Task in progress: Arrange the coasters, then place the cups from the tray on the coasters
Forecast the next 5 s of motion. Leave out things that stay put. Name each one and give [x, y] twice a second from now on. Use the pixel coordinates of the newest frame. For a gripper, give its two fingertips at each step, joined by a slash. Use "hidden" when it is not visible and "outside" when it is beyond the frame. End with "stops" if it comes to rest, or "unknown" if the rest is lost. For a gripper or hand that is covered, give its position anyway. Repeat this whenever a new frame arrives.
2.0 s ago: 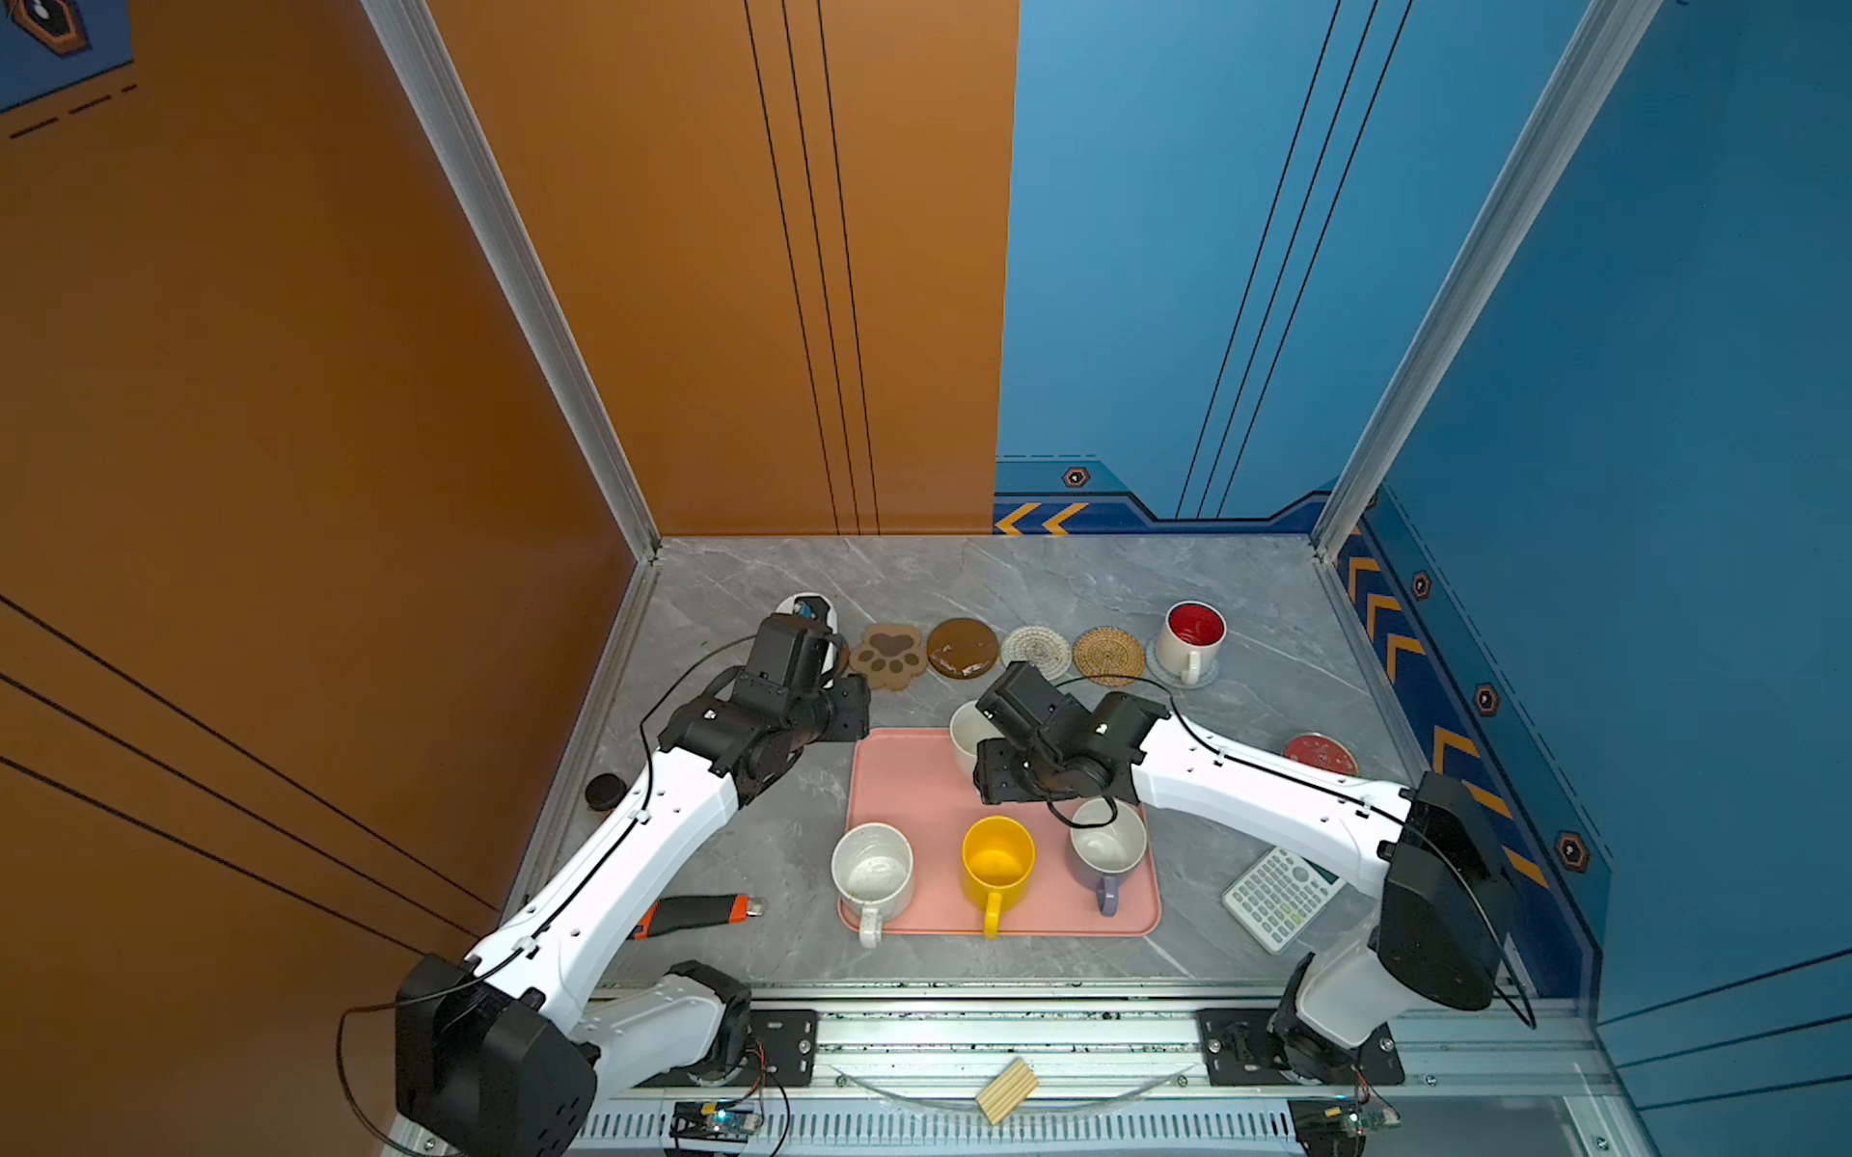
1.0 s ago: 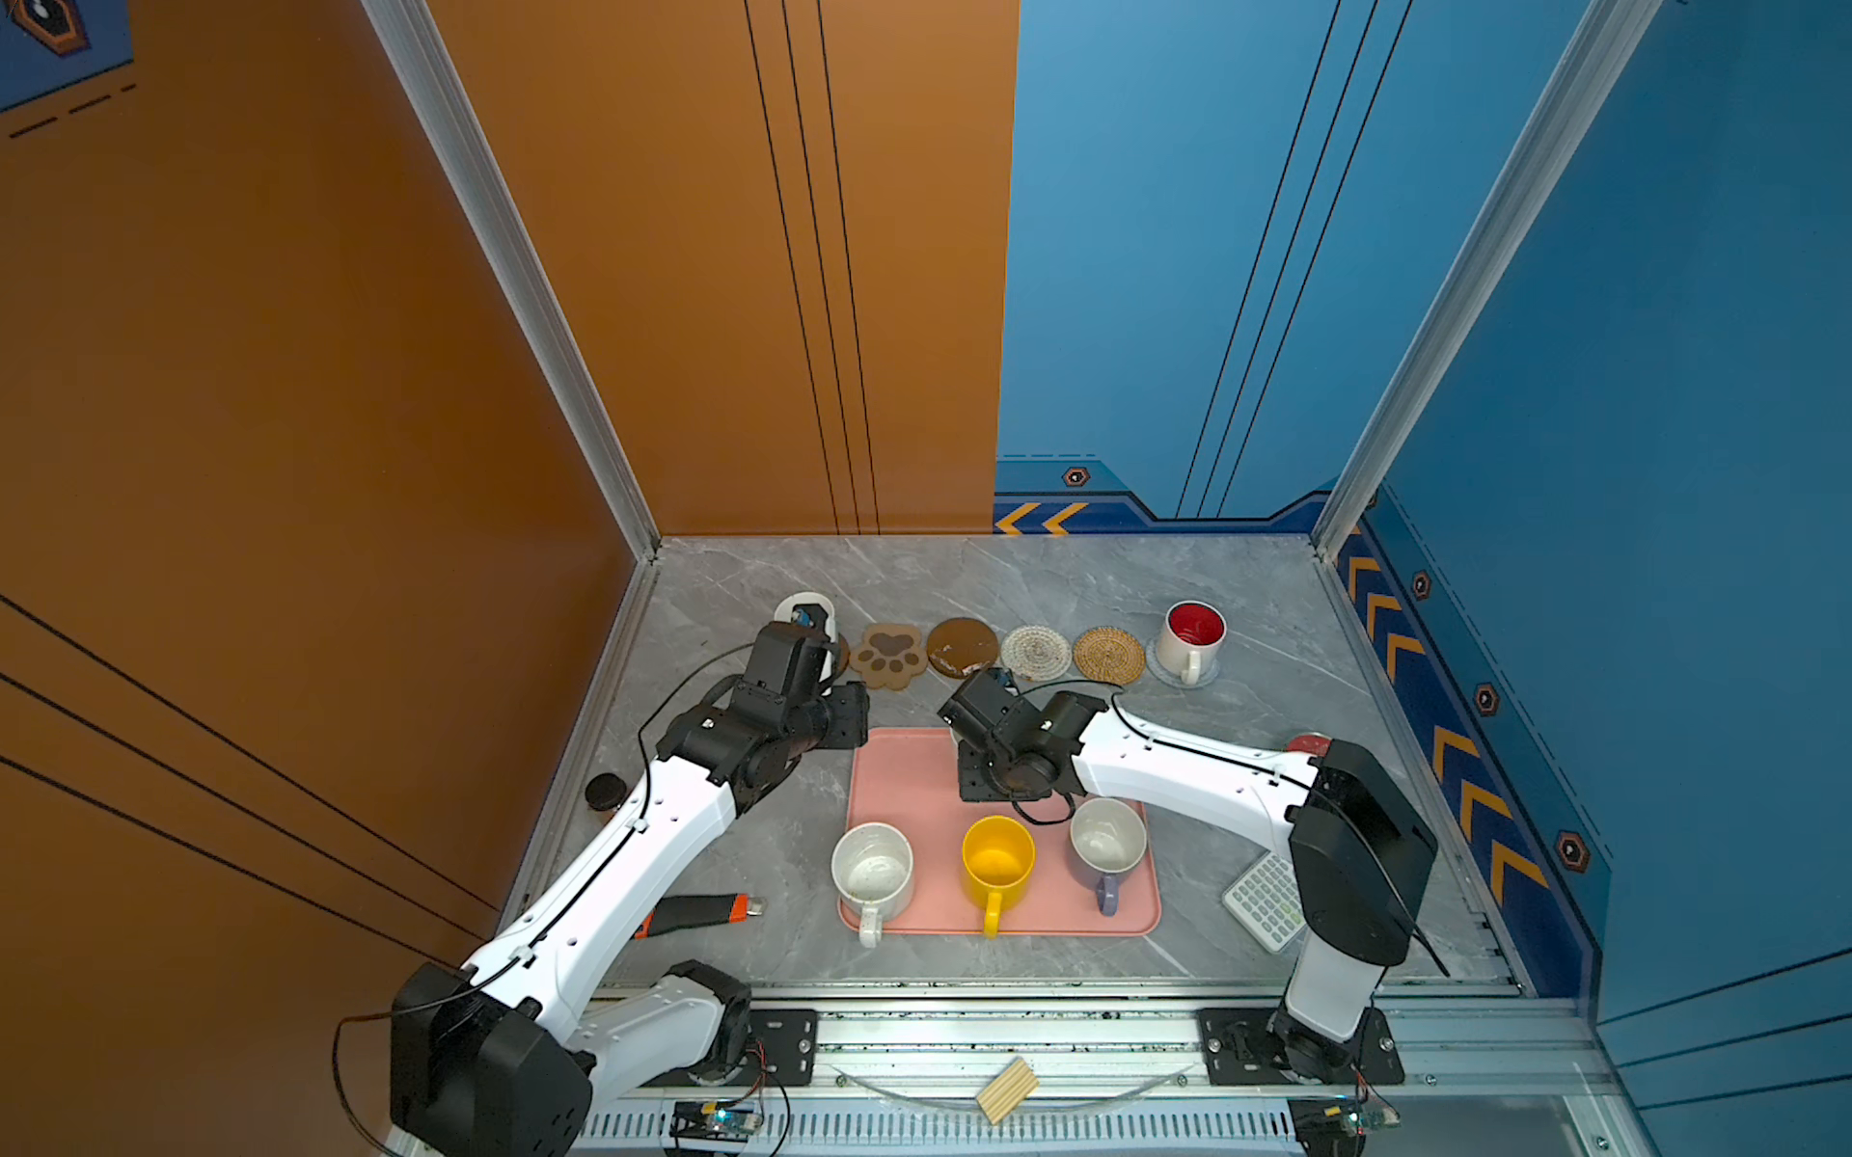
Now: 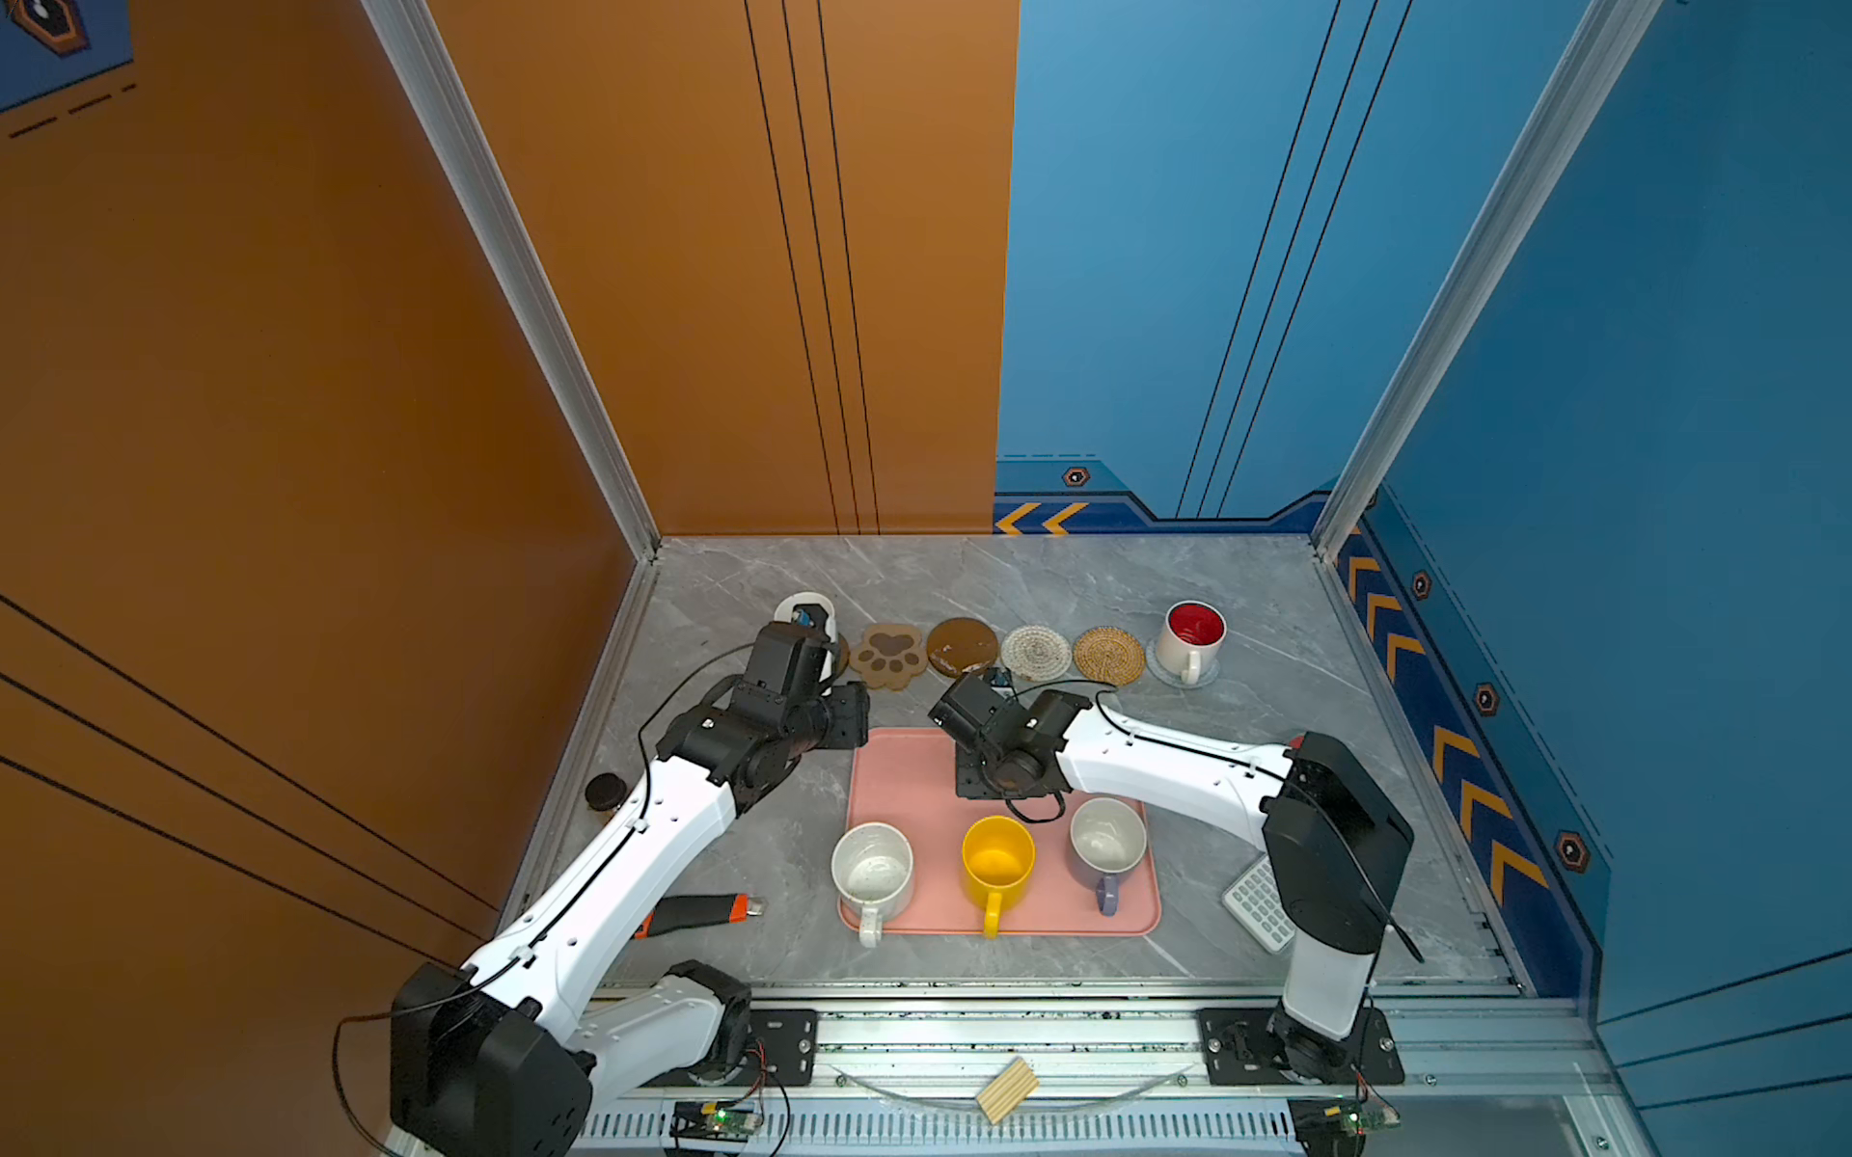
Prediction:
plain white mug: hidden hidden hidden [1036, 648] [1094, 611] [1117, 605] [1114, 616] stops
robot's right gripper: [977, 776]/[993, 776] [986, 777]/[991, 777] [1003, 765]/[1008, 765] [1038, 700]/[1044, 700] [1094, 645]/[1099, 645] [1112, 644]/[1117, 644] [1110, 656]/[1115, 657] stops

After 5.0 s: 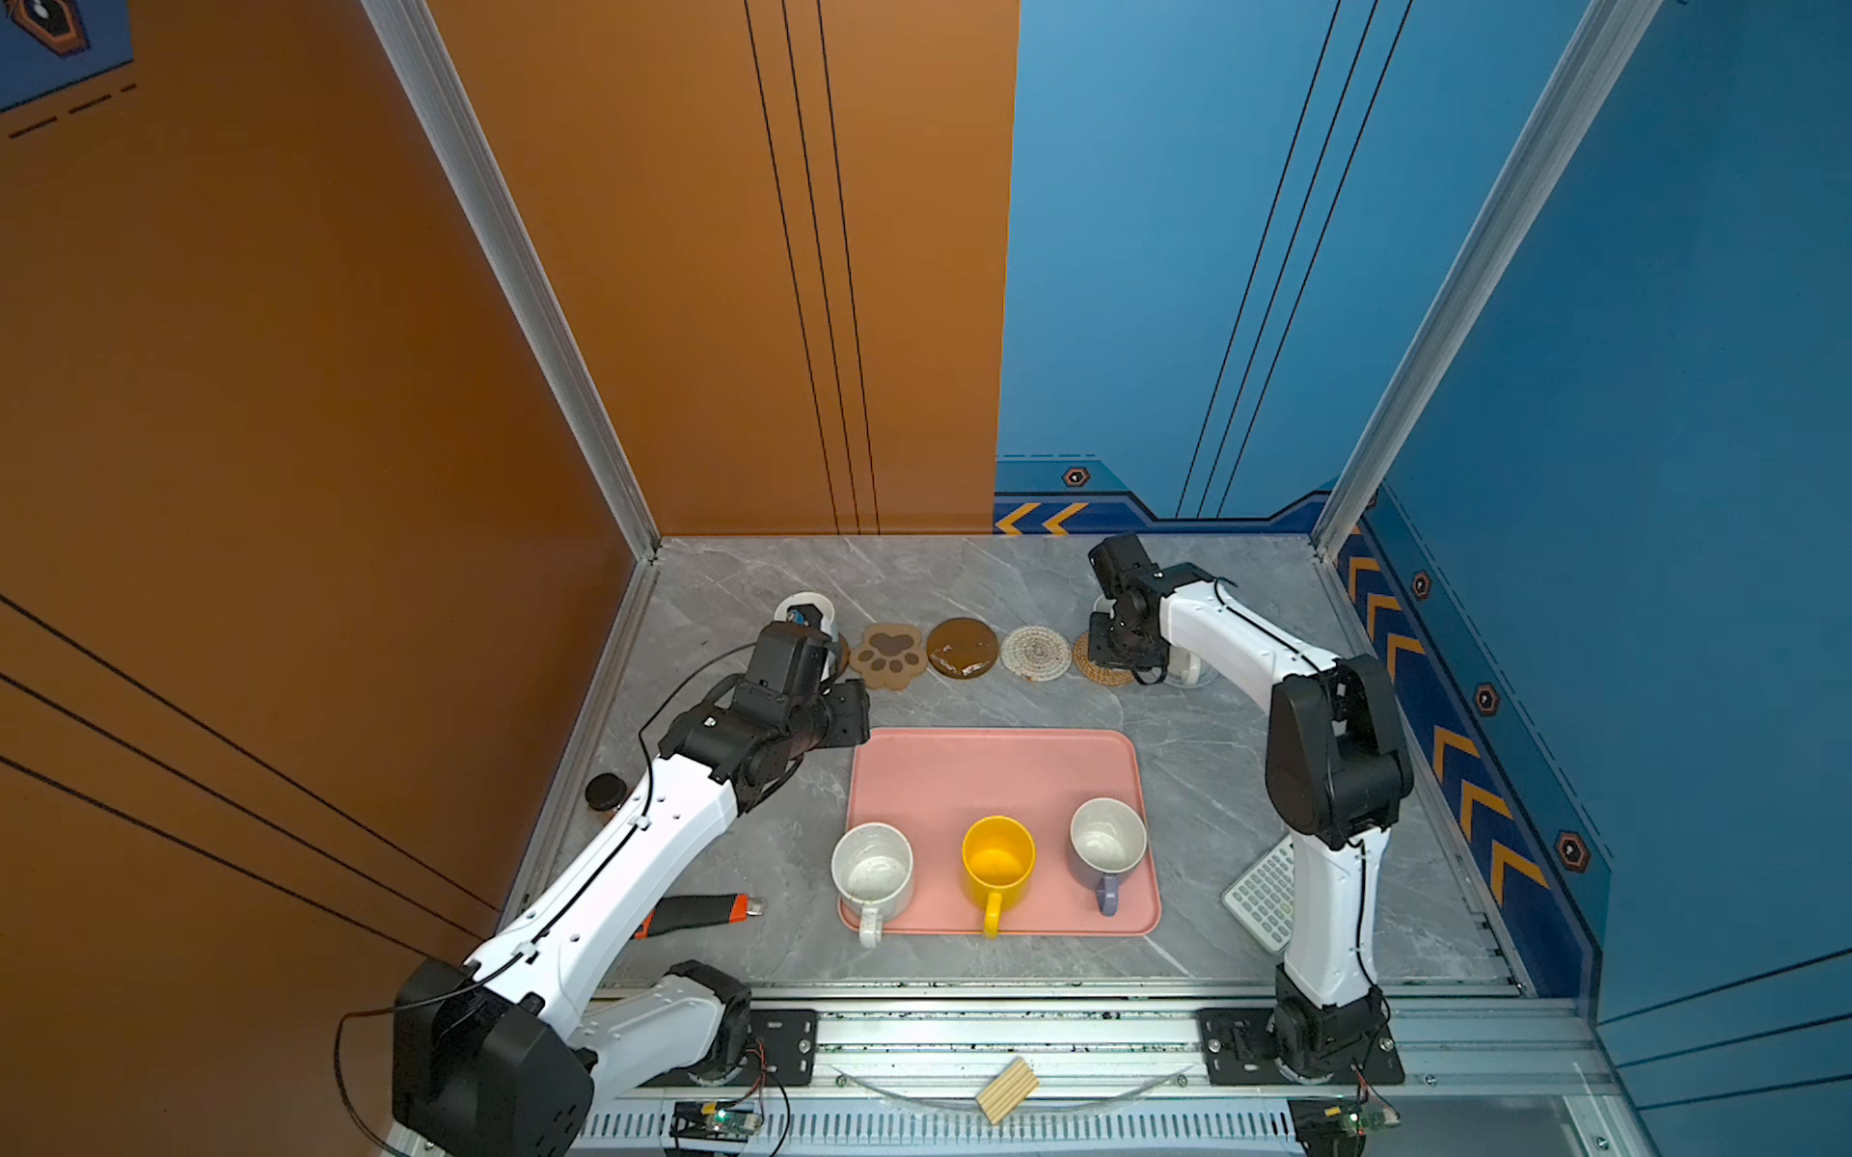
robot's left gripper: [821, 706]/[869, 703] [820, 705]/[868, 702] [816, 708]/[863, 704] [823, 718]/[871, 716] [831, 746]/[880, 749] [817, 863]/[864, 871] [826, 919]/[875, 930] [840, 922]/[890, 931] [850, 920]/[891, 925] [859, 924]/[882, 927] [866, 921]/[879, 923]
robot's right gripper: [1108, 657]/[1124, 659] [1098, 662]/[1130, 665] [1105, 654]/[1148, 657] [1129, 720]/[1182, 720] [1143, 793]/[1196, 794] [1146, 811]/[1199, 814] [1137, 811]/[1191, 814] stops

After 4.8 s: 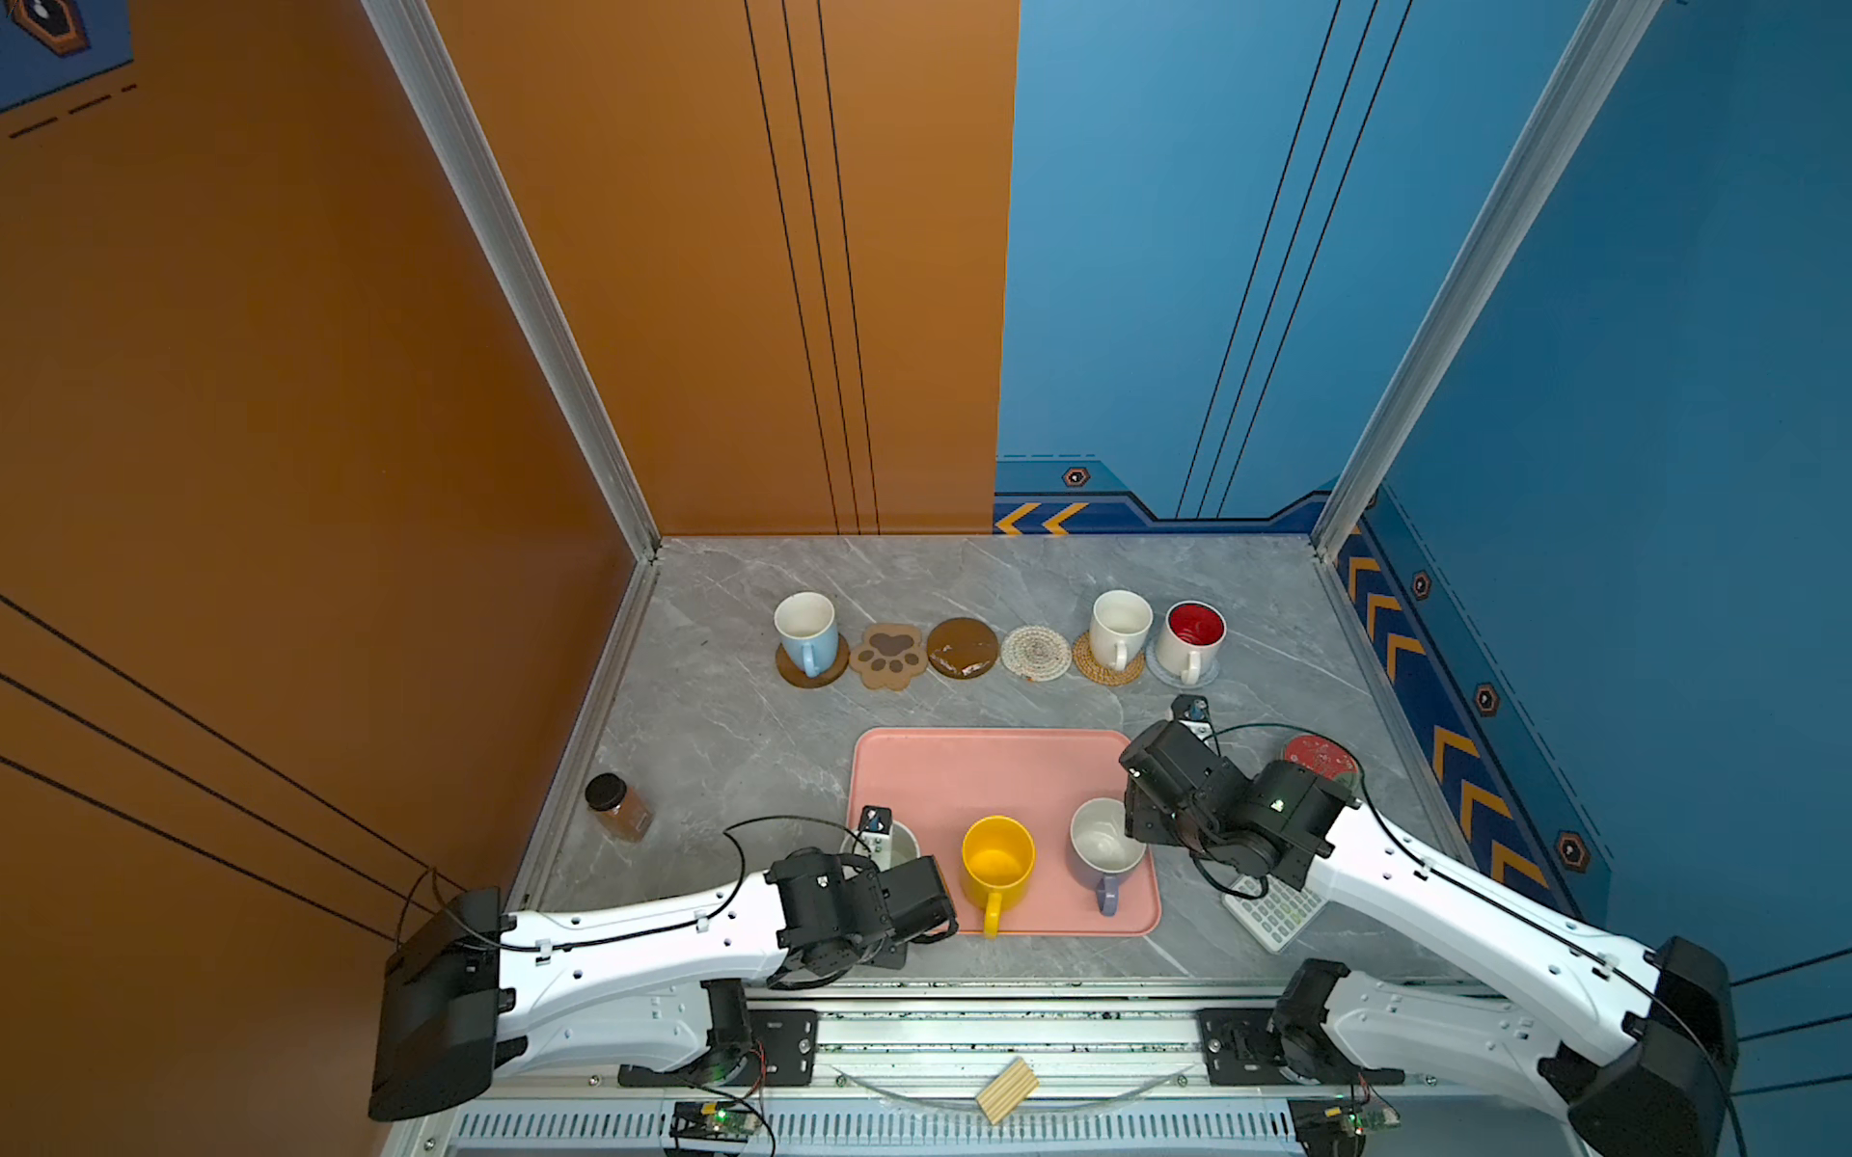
robot's left gripper: [865, 922]/[879, 924] [866, 917]/[879, 918] [882, 878]/[895, 879] [893, 791]/[906, 791] [897, 714]/[909, 713] [894, 666]/[905, 665] [895, 656]/[906, 655] [888, 664]/[899, 663] stops
robot's right gripper: [1131, 800]/[1185, 805] [1131, 800]/[1184, 806] [1138, 796]/[1191, 802] [1145, 778]/[1197, 787] [1144, 760]/[1194, 770] [1145, 753]/[1195, 764] stops

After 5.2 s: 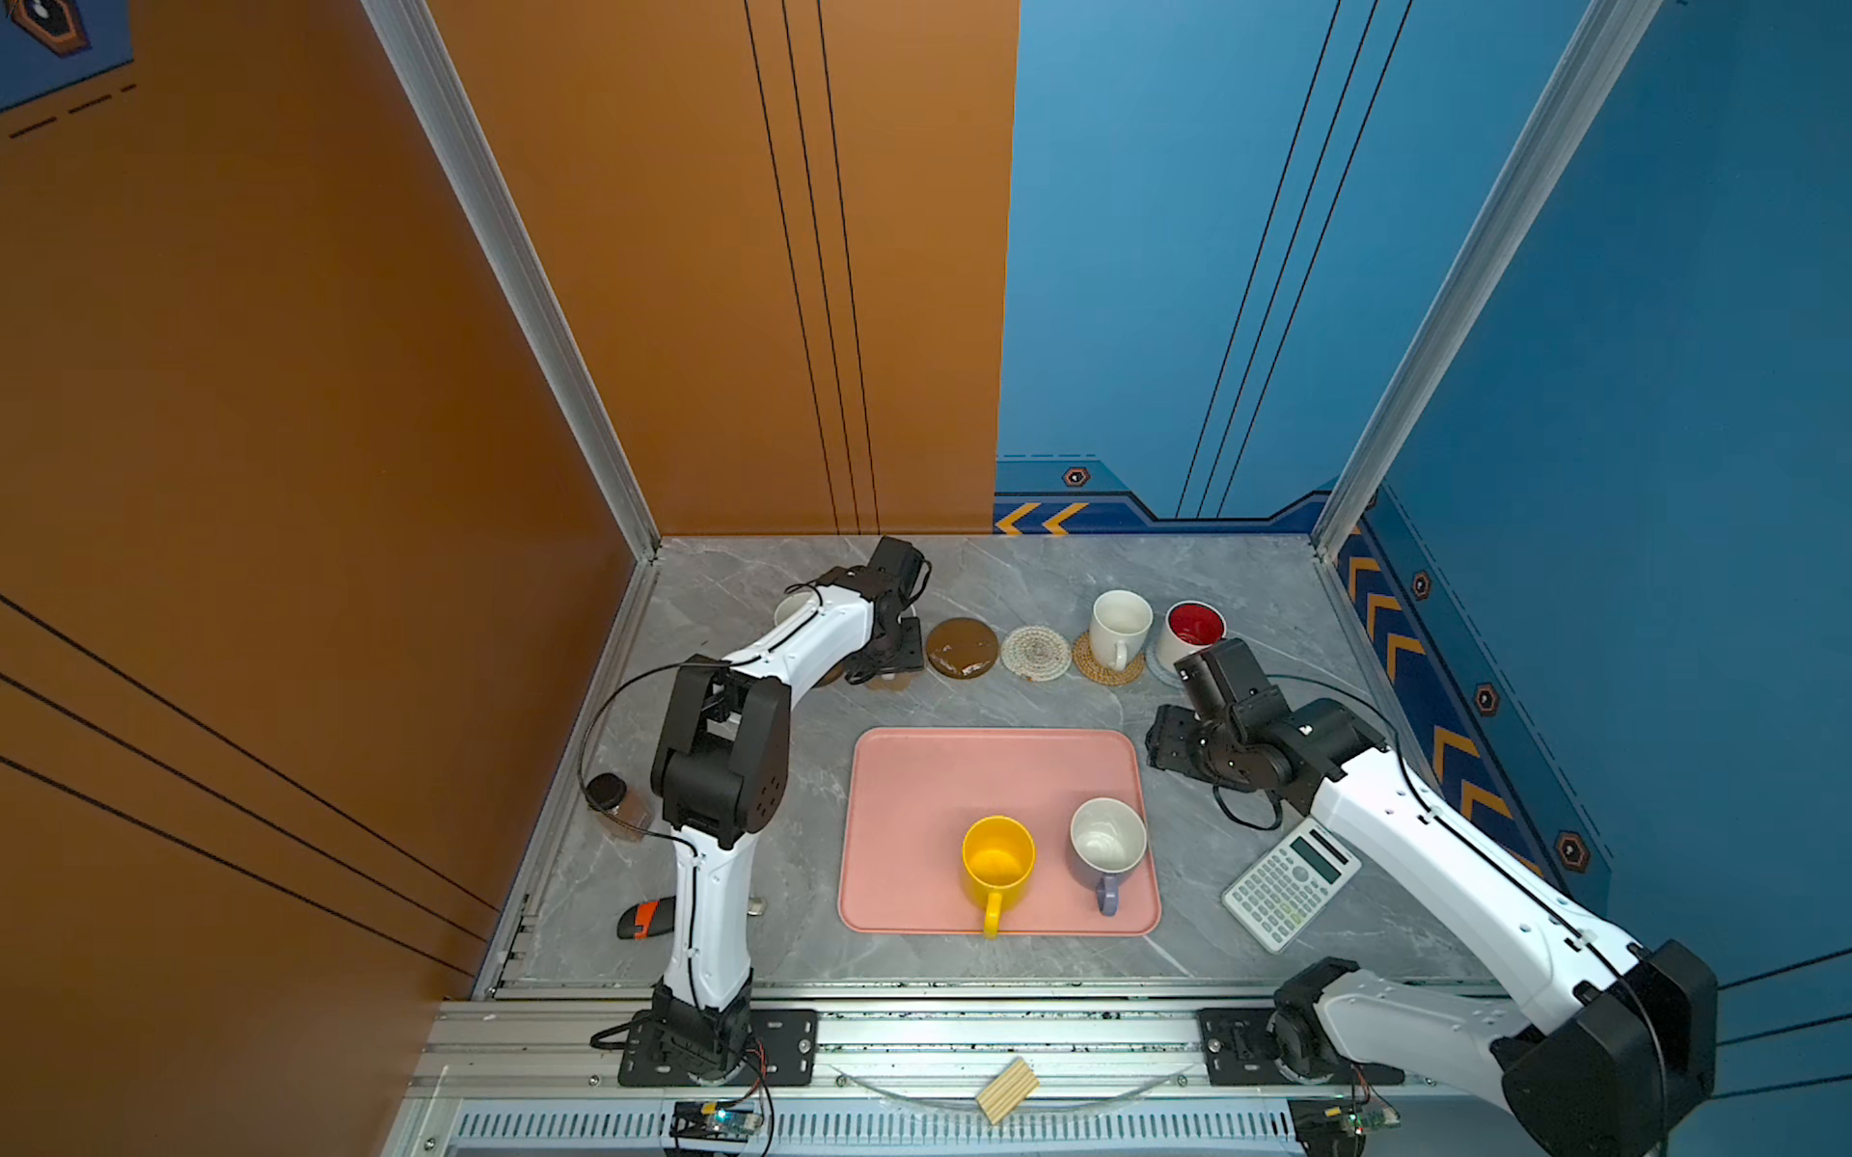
robot's left gripper: [873, 666]/[909, 662] [877, 625]/[920, 620] [882, 627]/[930, 626] [893, 652]/[943, 655] [887, 672]/[937, 676] [885, 678]/[934, 682] [884, 680]/[933, 683] [885, 680]/[934, 684] [880, 678]/[928, 681] stops
robot's right gripper: [1152, 741]/[1201, 754] [1154, 754]/[1205, 764] [1119, 803]/[1170, 806] [1100, 882]/[1151, 884] [1099, 887]/[1141, 891] [1095, 884]/[1123, 887] [1103, 892]/[1109, 893] [1102, 882]/[1108, 882] [1097, 835]/[1104, 835] [1080, 768]/[1086, 767] [1068, 712]/[1074, 712]

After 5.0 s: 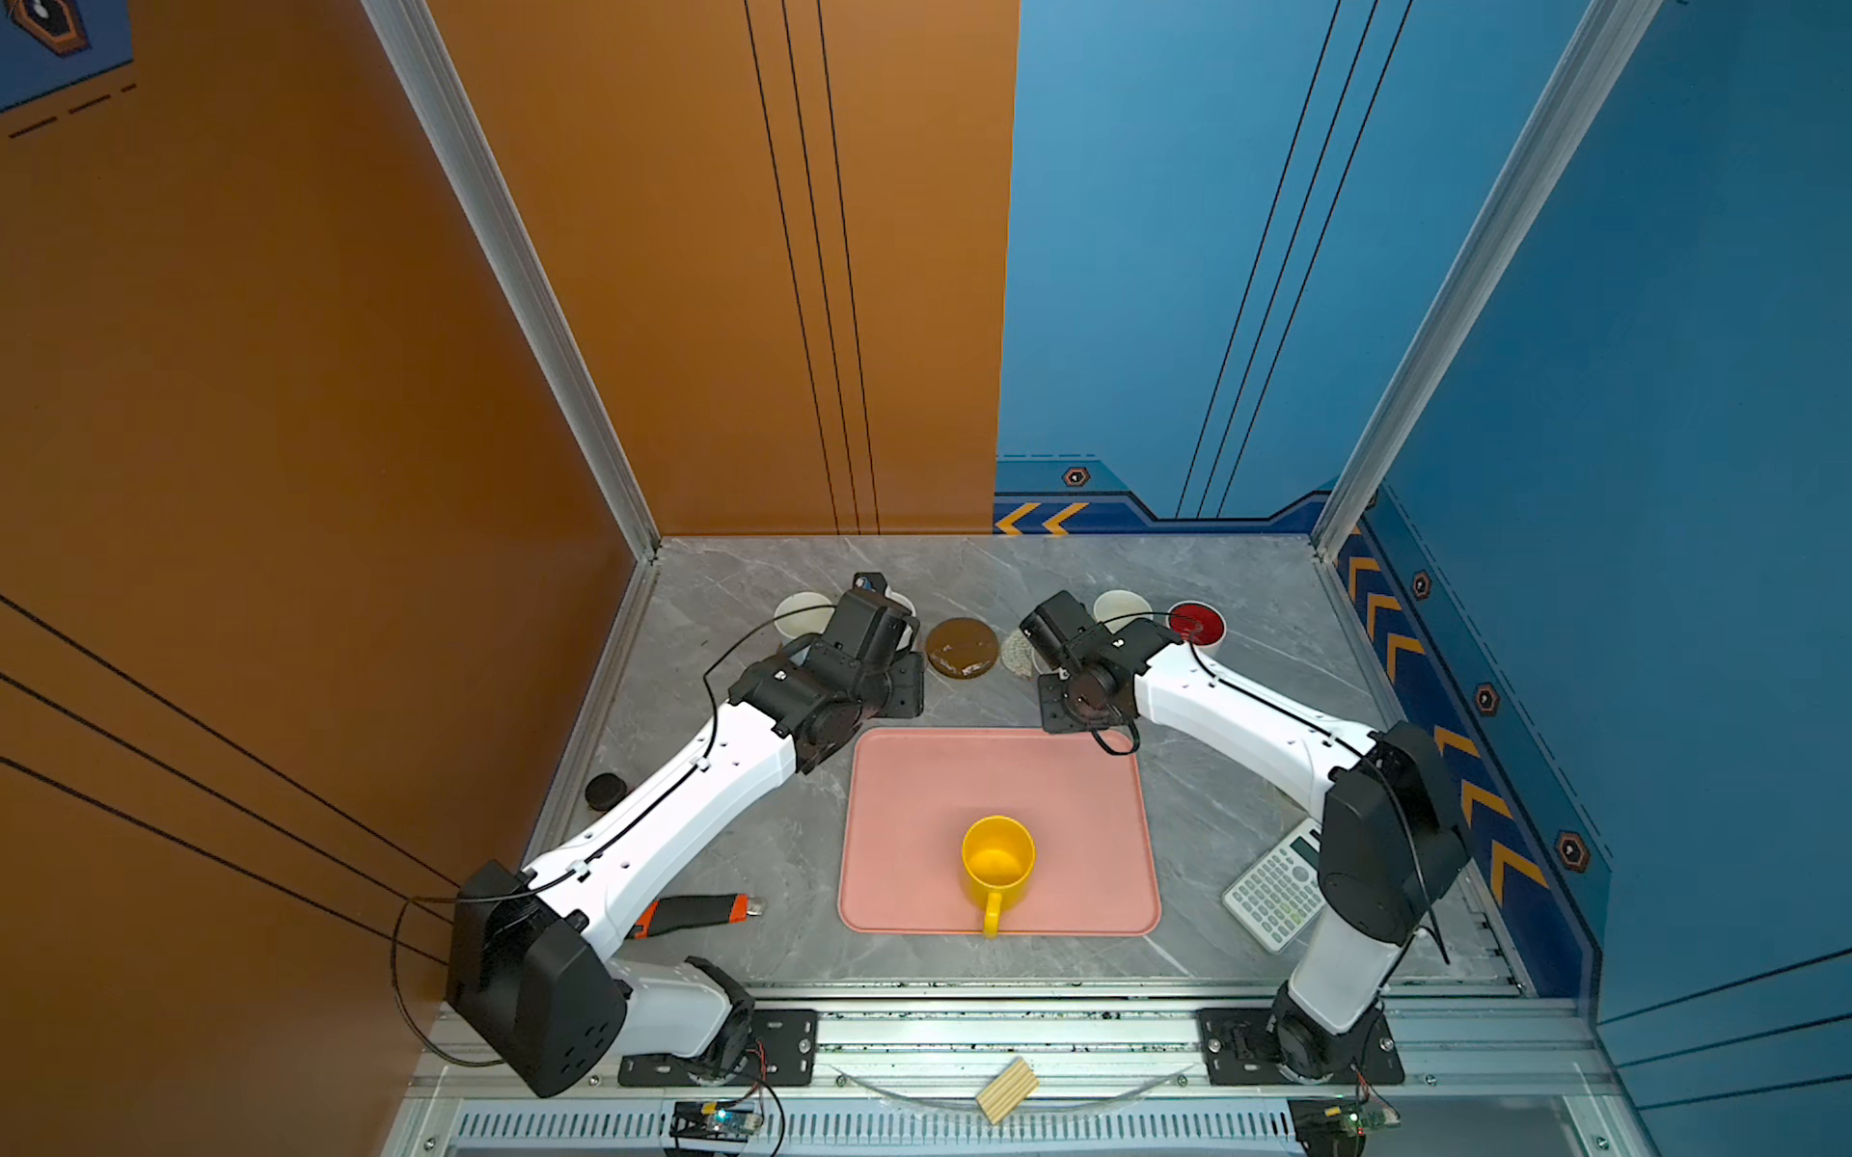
robot's left gripper: [867, 674]/[916, 675] [862, 677]/[910, 676] [864, 680]/[911, 678] [864, 681]/[910, 680] [864, 685]/[910, 683] [864, 686]/[910, 684] [861, 689]/[907, 687] [855, 693]/[901, 690] [892, 727]/[941, 737] [931, 835]/[979, 865] [945, 895]/[992, 930]
robot's right gripper: [1068, 712]/[1074, 712] [1044, 675]/[1050, 675] [1042, 660]/[1048, 659] [1040, 657]/[1045, 657] [1040, 663]/[1045, 663] [1040, 665]/[1045, 665] [1033, 661]/[1049, 660] [1031, 662]/[1065, 661] [1049, 669]/[1095, 667] [1090, 701]/[1140, 702] [1110, 725]/[1163, 730]

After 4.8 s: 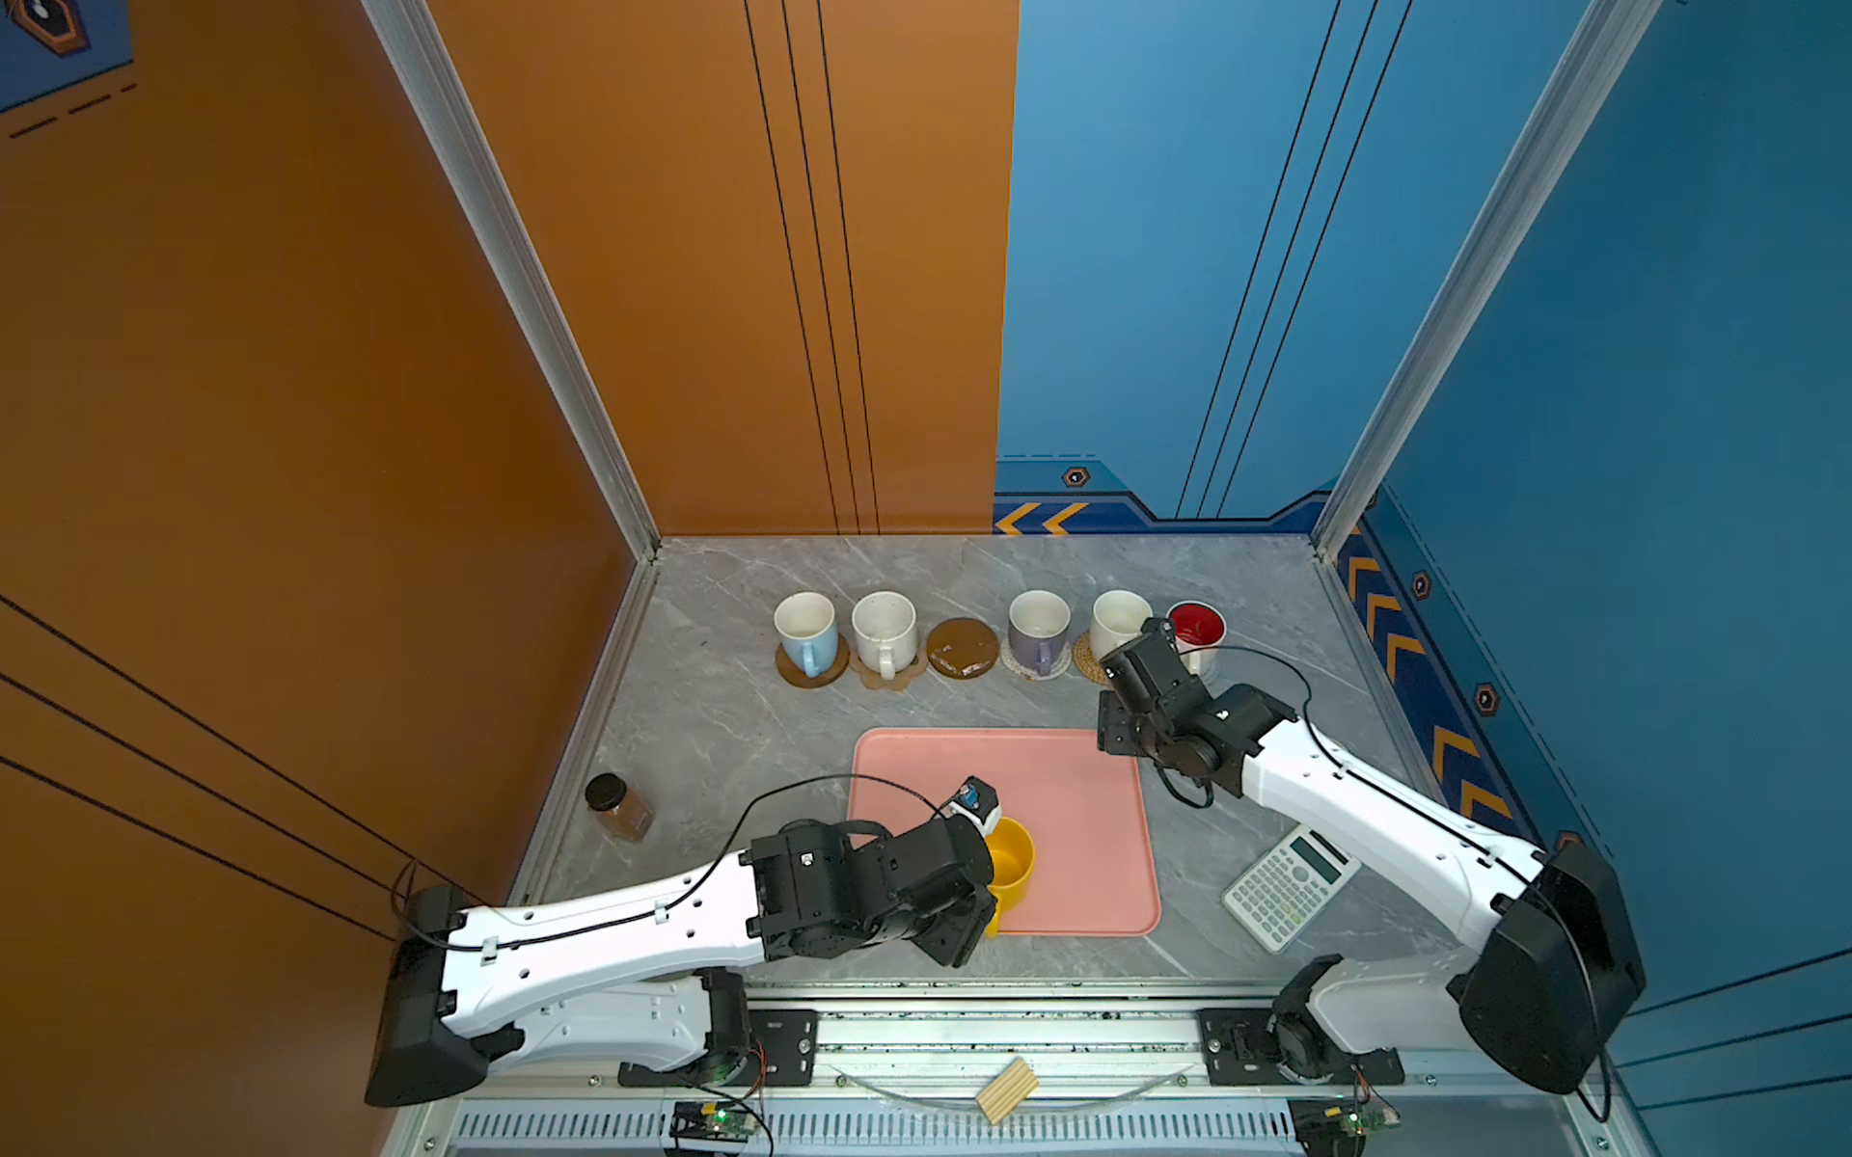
robot's left gripper: [943, 881]/[990, 916] [951, 902]/[998, 937] [959, 910]/[1006, 943] [960, 900]/[1003, 924] [963, 896]/[996, 914] [977, 903]/[986, 908] [975, 898]/[985, 903] [968, 846]/[978, 849] [956, 756]/[966, 757] [956, 690]/[966, 691] [953, 661]/[962, 661]
robot's right gripper: [1107, 716]/[1159, 720] [1109, 726]/[1161, 731] [1107, 729]/[1159, 735] [1109, 735]/[1161, 741] [1110, 740]/[1163, 746] [1110, 740]/[1163, 746] [1113, 738]/[1165, 745] [1119, 732]/[1171, 741] [1123, 730]/[1175, 741] [1138, 719]/[1189, 732] [1160, 717]/[1210, 733]

